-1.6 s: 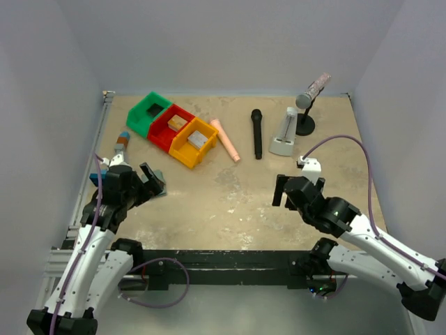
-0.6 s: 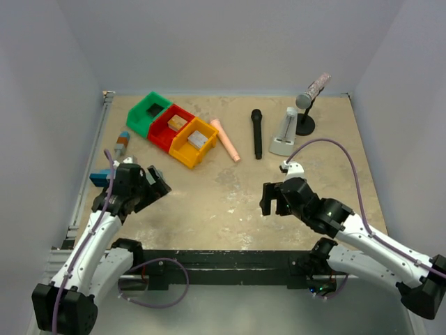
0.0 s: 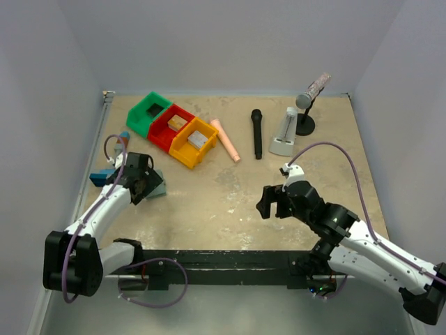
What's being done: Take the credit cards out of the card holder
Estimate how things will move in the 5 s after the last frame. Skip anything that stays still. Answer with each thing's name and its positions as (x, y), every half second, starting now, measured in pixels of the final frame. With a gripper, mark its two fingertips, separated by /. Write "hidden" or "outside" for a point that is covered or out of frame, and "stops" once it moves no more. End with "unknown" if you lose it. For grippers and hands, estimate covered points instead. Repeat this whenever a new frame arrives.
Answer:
green card holder: (155, 184) (156, 184) (156, 184) (165, 187) (191, 197) (212, 204) (213, 204) (213, 204) (214, 205) stops
robot's left gripper: (142, 196)/(157, 183) (140, 190)/(156, 176) (144, 190)/(159, 177) (154, 191)/(168, 181) (179, 200)/(193, 194) (198, 202)/(216, 193) (180, 207)/(194, 200) (192, 204)/(199, 201) (201, 206)/(207, 204) (206, 209)/(212, 207) (200, 210)/(206, 208)
robot's right gripper: (257, 206)/(279, 201) (258, 206)/(280, 201) (256, 208)/(277, 203) (255, 209)/(276, 205) (254, 211)/(275, 207) (251, 213)/(272, 209) (236, 211)/(254, 207) (223, 206)/(233, 206) (221, 208)/(232, 208) (226, 208)/(238, 209) (220, 198)/(234, 195)

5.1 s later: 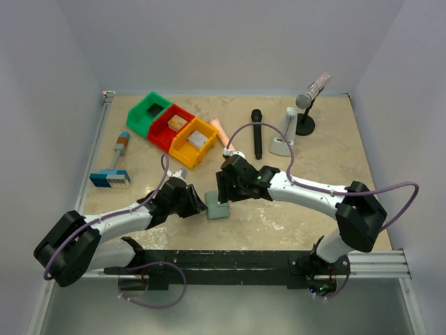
green card holder: (217, 205) (216, 205) (216, 205) (216, 204) (216, 204) (219, 204) (226, 203) (232, 198) (232, 199) (231, 201) (229, 202)
robot's left gripper: (200, 210)/(206, 208) (202, 209)/(208, 207) (203, 208)/(209, 206) (205, 207)/(209, 205) (205, 206)/(209, 204) (205, 206)/(209, 204) (195, 203)/(205, 199) (200, 196)/(210, 191) (215, 191)/(218, 193) (220, 190)/(219, 195) (223, 193)/(222, 197)
robot's right gripper: (220, 199)/(234, 196) (220, 212)/(231, 211) (221, 211)/(228, 212) (221, 211)/(226, 212) (222, 212)/(224, 213) (222, 213)/(222, 213) (228, 211)/(228, 211) (237, 206)/(237, 206) (239, 210)/(239, 210) (240, 212)/(240, 212) (236, 213)/(236, 213)

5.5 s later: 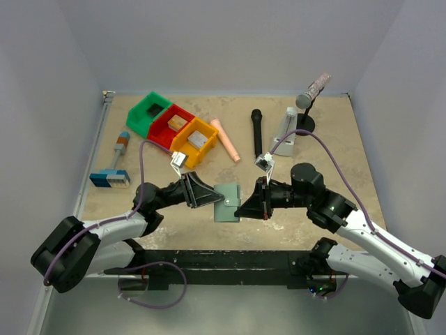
green card holder: (227, 203) (225, 203) (224, 203) (225, 202) (222, 191) (210, 185) (205, 186) (211, 189) (216, 192) (217, 193) hidden
robot's left gripper: (225, 195)/(223, 196) (223, 194)/(221, 197) (221, 195)/(220, 196) (221, 195)/(221, 196) (226, 181)/(228, 182) (206, 179)/(209, 178) (195, 180)/(198, 179) (206, 183)/(209, 182) (212, 185)/(214, 184) stops
robot's right gripper: (235, 213)/(235, 213) (236, 213)/(236, 213) (236, 213)/(236, 213) (237, 216)/(244, 207) (246, 192)/(261, 180) (241, 183)/(267, 170) (229, 182)/(256, 169) (219, 189)/(240, 175) (219, 191)/(234, 181) stops

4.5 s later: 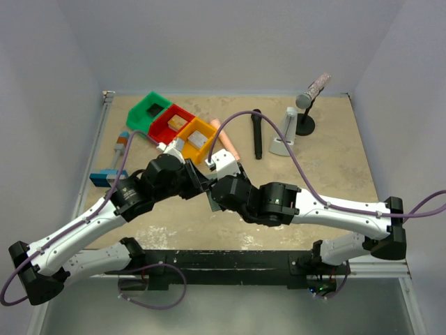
robot's right gripper: (220, 191)/(234, 182) (219, 193)/(234, 182) (219, 193)/(231, 184) (222, 192)/(228, 188) (225, 190)/(225, 190) (227, 189)/(227, 189) (234, 186)/(234, 186) (230, 193)/(240, 185) (225, 198)/(234, 188) (229, 199)/(238, 189) (229, 195)/(238, 187)

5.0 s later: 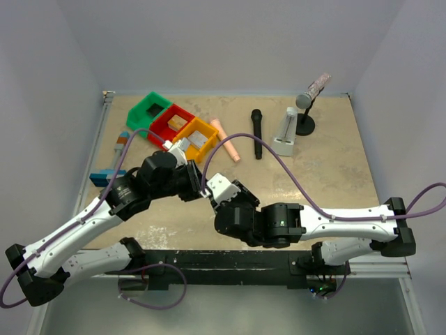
robot's right gripper: (229, 195)/(238, 187) (229, 193)/(238, 185) (229, 192)/(236, 185) (230, 190)/(230, 190) (230, 187)/(230, 187) (223, 194)/(234, 185) (225, 198)/(235, 189) (226, 193)/(230, 189) stops

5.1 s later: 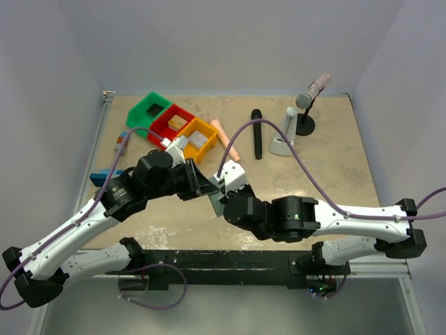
green card holder: (222, 196) (220, 196) (215, 199) (218, 202) (221, 208) (225, 221) (228, 219) (225, 221) stops
robot's left gripper: (215, 190)/(218, 189) (214, 191)/(217, 190) (210, 194)/(212, 194) (212, 195)/(214, 196) (217, 201)/(218, 203) (220, 216)/(219, 219) (223, 211)/(221, 213) stops
robot's right gripper: (229, 191)/(229, 191) (237, 188)/(237, 188) (233, 193)/(247, 184) (223, 209)/(225, 207) (239, 206)/(241, 204) (241, 210)/(243, 208) (247, 214)/(253, 203) (244, 213)/(253, 193) (235, 215)/(244, 194) (231, 216)/(239, 198) (234, 218)/(242, 199)

